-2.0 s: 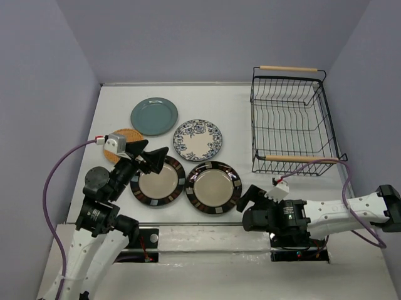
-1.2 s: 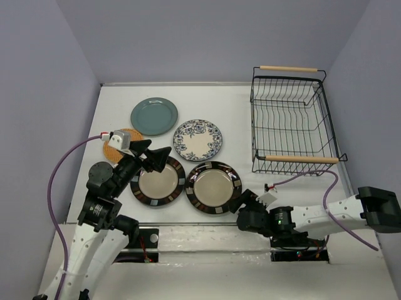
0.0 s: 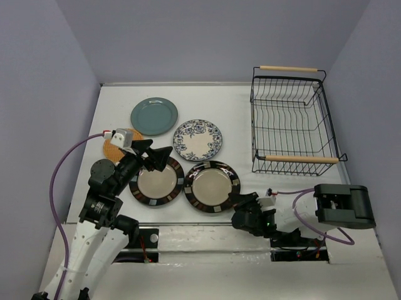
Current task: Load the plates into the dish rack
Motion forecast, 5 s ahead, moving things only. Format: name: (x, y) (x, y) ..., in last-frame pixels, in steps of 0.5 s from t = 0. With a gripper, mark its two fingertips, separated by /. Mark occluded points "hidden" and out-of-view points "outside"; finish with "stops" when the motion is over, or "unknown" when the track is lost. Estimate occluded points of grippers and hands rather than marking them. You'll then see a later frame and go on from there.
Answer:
beige plate with dark striped rim: (212, 186) (215, 189) (225, 161) (247, 106) (302, 87) (312, 100) (310, 98) (310, 100) (310, 102) (314, 104) (314, 104)
robot's left gripper: (153, 140)/(172, 146) (153, 140)/(171, 146) (152, 140)/(171, 146) (153, 140)/(171, 146) (156, 142)/(174, 150) (160, 146)/(177, 158) (173, 151)/(190, 163) (171, 149)/(189, 159) stops
robot's right gripper: (230, 196)/(231, 197) (233, 189)/(234, 189) (238, 162)/(239, 162) (261, 73)/(263, 73) (328, 69)/(329, 69) (333, 90)/(334, 90) (322, 83)/(323, 83) (322, 82)/(323, 82) (320, 85)/(321, 84) (327, 91)/(328, 91) (328, 91)/(329, 91)

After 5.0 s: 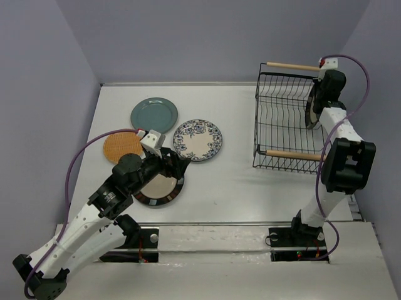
beige plate with dark striped rim: (157, 181) (157, 181) (157, 181) (157, 181) (157, 181) (157, 181) (155, 181) (160, 179) (196, 138) (267, 68) (298, 75)
robot's left gripper: (171, 149)/(190, 158) (171, 149)/(190, 158) (170, 148)/(189, 157) (163, 145)/(183, 151) (140, 141)/(162, 140) (141, 141)/(163, 141) (142, 141)/(164, 142) (143, 142)/(165, 142) (141, 141)/(163, 142) (145, 142)/(166, 144) (147, 143)/(169, 145)
robot's right gripper: (327, 91)/(328, 91) (324, 89)/(327, 88) (320, 75)/(340, 76) (248, 70)/(256, 70) (187, 136)/(193, 136) (180, 180)/(192, 181) (172, 181)/(176, 183) (178, 180)/(179, 180) (206, 134)/(207, 134) (284, 74)/(285, 74) (317, 80)/(318, 80)

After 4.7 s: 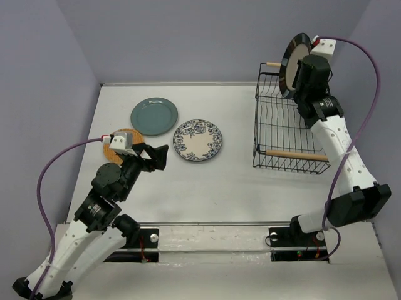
beige plate with dark striped rim: (295, 66) (301, 81) (305, 93) (304, 101) stops
blue floral plate: (197, 140) (197, 140) (197, 140) (197, 140) (197, 140) (197, 140) (197, 140) (197, 140) (197, 140) (199, 139) (197, 132)
robot's left gripper: (146, 143)/(167, 145) (148, 143)/(170, 145) (150, 143)/(172, 146) (151, 143)/(172, 146) (151, 143)/(172, 146) (151, 143)/(172, 145) (163, 150)/(182, 149) (170, 157)/(182, 150) (174, 149)/(180, 143) (181, 141)/(181, 141) (172, 139)/(172, 139)
robot's right gripper: (305, 72)/(306, 73) (322, 84)/(323, 84) (318, 93)/(319, 93) (317, 98)/(318, 98) (312, 95)/(321, 95) (307, 84)/(325, 88) (274, 82)/(294, 86) (248, 111)/(265, 112) (241, 128)/(255, 127) (237, 131)/(251, 130) (227, 128)/(241, 128)

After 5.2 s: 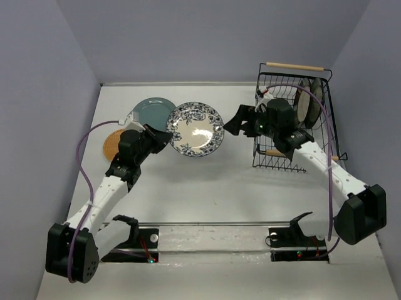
blue floral plate: (195, 129) (204, 132) (202, 125) (259, 89) (294, 76) (293, 92) (290, 98) (292, 96) (293, 99) stops
robot's left gripper: (171, 133)/(171, 133) (177, 132)/(177, 132) (169, 126)/(181, 123) (158, 134)/(178, 136) (159, 140)/(180, 144) stops
robot's right gripper: (223, 127)/(238, 127) (213, 131)/(224, 131) (217, 121)/(219, 121) (281, 72)/(284, 72) (305, 78)/(309, 78) (303, 90)/(306, 91) (298, 95)/(300, 95) (300, 92)/(303, 92) (301, 96)/(304, 96) (297, 98)/(300, 98) (293, 92)/(309, 93)

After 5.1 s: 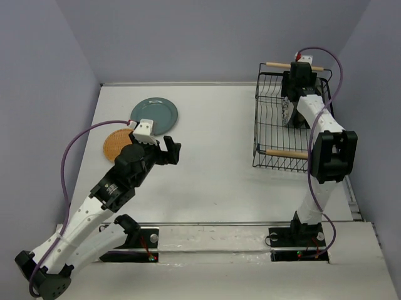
orange woven plate: (123, 146) (123, 146) (123, 146) (123, 146) (123, 146) (122, 146) (121, 140) (147, 118) (194, 120) (210, 118) (266, 80)
robot's left gripper: (157, 140)/(179, 143) (155, 139)/(177, 141) (128, 137)/(149, 130) (112, 162)/(121, 146) (112, 170)/(115, 154) (113, 159)/(113, 156) (105, 151)/(105, 151) (131, 121)/(131, 121) (173, 119)/(173, 119) (177, 120)/(187, 125) (187, 136)/(203, 145)
robot's right gripper: (291, 91)/(309, 92) (278, 71)/(296, 74) (183, 106)/(191, 105) (179, 114)/(188, 111) (183, 131)/(192, 126) (185, 132)/(194, 127) (180, 134)/(194, 127) (189, 121)/(204, 115) (204, 117)/(216, 111) (217, 115)/(218, 115) (281, 75)/(282, 75)

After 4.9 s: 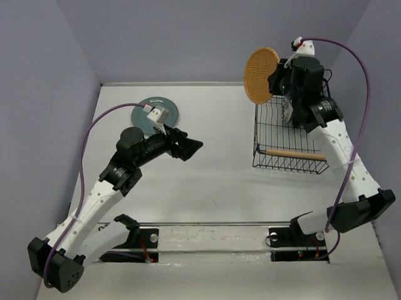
orange woven plate: (262, 76) (278, 90) (280, 99) (279, 104) (280, 105) stops
teal plate: (155, 116) (155, 116) (155, 116) (155, 116) (155, 116) (155, 116) (155, 116) (155, 116) (156, 113) (153, 109) (160, 102)
robot's left gripper: (187, 133)/(201, 142) (183, 139)/(202, 149) (181, 138)/(200, 147) (182, 139)/(201, 148) (178, 138)/(198, 145) (159, 135)/(176, 131) (139, 143)/(149, 129) (135, 135)/(140, 121) (140, 123)/(141, 121) (137, 118)/(137, 118) (134, 105)/(134, 104)
robot's right gripper: (270, 77)/(271, 77) (288, 91)/(289, 91) (290, 97)/(291, 97) (285, 104)/(286, 104) (276, 103)/(291, 104) (267, 78)/(287, 81) (254, 93)/(272, 94) (233, 114)/(249, 111) (227, 113)/(243, 110) (217, 111)/(232, 108) (199, 111)/(213, 110)

